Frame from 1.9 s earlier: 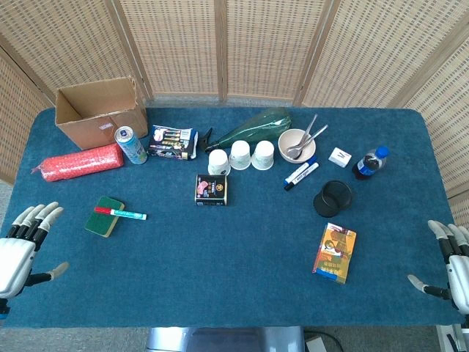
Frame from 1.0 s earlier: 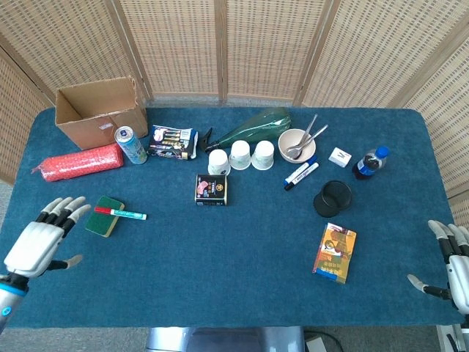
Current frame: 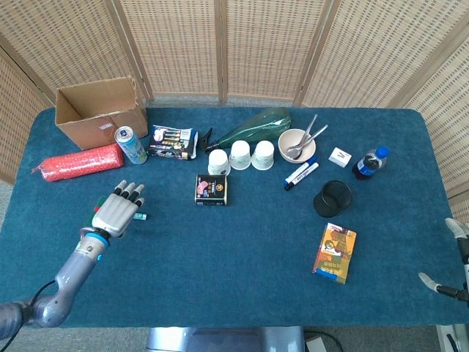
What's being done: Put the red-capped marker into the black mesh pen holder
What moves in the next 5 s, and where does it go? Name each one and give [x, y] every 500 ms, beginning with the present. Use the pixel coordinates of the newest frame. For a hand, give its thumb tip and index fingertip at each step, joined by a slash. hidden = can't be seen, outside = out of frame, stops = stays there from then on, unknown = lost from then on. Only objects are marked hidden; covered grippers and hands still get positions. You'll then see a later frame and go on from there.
red-capped marker: [120, 213] [120, 213] [120, 213] [120, 213] [121, 212] [120, 212] [117, 211] [117, 213] [117, 212] [115, 211] [111, 209]
left robot hand: [126, 232]/[143, 200] [129, 226]/[144, 196] [132, 224]/[146, 201] [132, 222]/[145, 205] [131, 220]/[140, 210] [130, 219]/[136, 213] [127, 219]/[133, 212] [127, 219]/[134, 212] [127, 218]/[134, 210] [123, 217]/[130, 209] [119, 215]/[126, 206]
right robot hand: [419, 274]/[446, 219] [424, 272]/[454, 218] [425, 272]/[456, 218] [424, 272]/[456, 217] [423, 272]/[453, 218] [421, 273]/[450, 218] [420, 273]/[448, 218] [419, 273]/[447, 218] [417, 273]/[445, 218] [416, 272]/[443, 218] [412, 270]/[437, 217]

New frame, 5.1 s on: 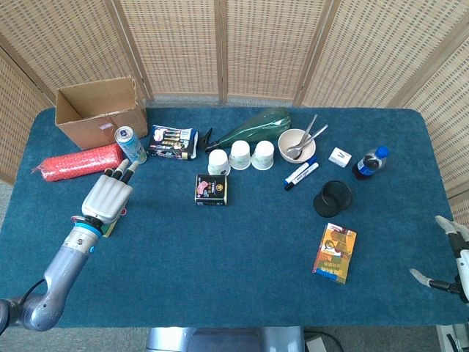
red-capped marker: [111, 209] [114, 207] [114, 206] [113, 205] [110, 202] [108, 201] [107, 201] [105, 199] [104, 198] stops
black mesh pen holder: [333, 199] [333, 199] [333, 199] [333, 199] [333, 198] [327, 200] [296, 214] [252, 238] [222, 250] [209, 250] [197, 251]
left robot hand: [118, 215]/[125, 205] [121, 212]/[128, 203] [121, 211]/[128, 202] [119, 209]/[125, 201] [116, 207]/[122, 199] [114, 206]/[120, 198] [113, 204]/[119, 197] [111, 203]/[117, 196] [110, 202]/[115, 196] stops
right robot hand: [410, 270]/[436, 216] [380, 241]/[399, 196] [354, 220]/[371, 180] [339, 212]/[355, 172] [330, 210]/[347, 174] [324, 213]/[337, 183] [297, 231]/[303, 194] [256, 257]/[252, 217] [226, 269]/[219, 230] [213, 268]/[207, 230] [201, 268]/[195, 230]

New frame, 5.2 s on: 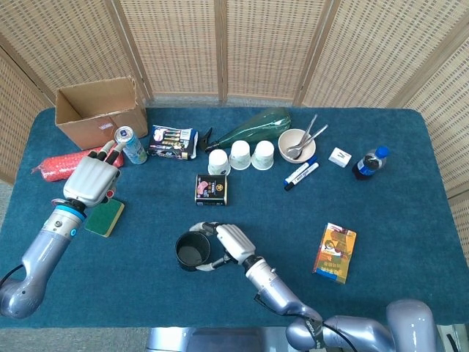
red-capped marker: [102, 196] [101, 195] [107, 196] [118, 197] [143, 205] [174, 216] [208, 231] [199, 242] [197, 247] stops
left robot hand: [107, 199]/[111, 196] [106, 199]/[111, 195] [112, 200]/[117, 196] [123, 202]/[128, 198] [149, 211]/[155, 209] [182, 223]/[188, 224] [216, 240]/[221, 242] [205, 252]/[210, 254] [194, 257]/[198, 259] [180, 254]/[184, 255] [140, 247]/[146, 227]
right robot hand: [196, 268]/[190, 230] [215, 261]/[211, 207] [283, 236]/[291, 183] [360, 237]/[383, 187] [386, 245]/[414, 198] [392, 247]/[421, 200] [397, 245]/[428, 200] stops

